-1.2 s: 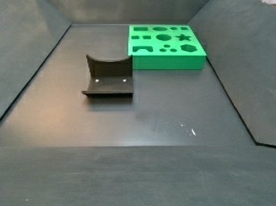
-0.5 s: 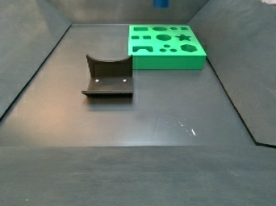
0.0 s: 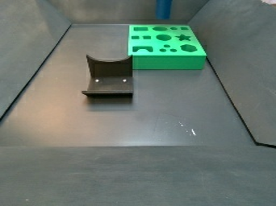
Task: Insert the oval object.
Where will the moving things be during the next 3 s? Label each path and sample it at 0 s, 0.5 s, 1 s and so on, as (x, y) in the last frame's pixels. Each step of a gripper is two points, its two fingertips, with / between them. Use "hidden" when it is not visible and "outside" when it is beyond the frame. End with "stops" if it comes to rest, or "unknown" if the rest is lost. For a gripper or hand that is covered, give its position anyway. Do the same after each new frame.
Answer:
blue oval peg: (164, 5) (163, 13) (165, 14) (167, 16) (167, 17) (165, 19) (163, 20)
robot gripper: outside (154, 10)/(172, 11) (157, 12)/(174, 13) (159, 14)/(176, 15) (159, 16)/(176, 18) (156, 19)/(173, 20) (155, 20)/(171, 21)

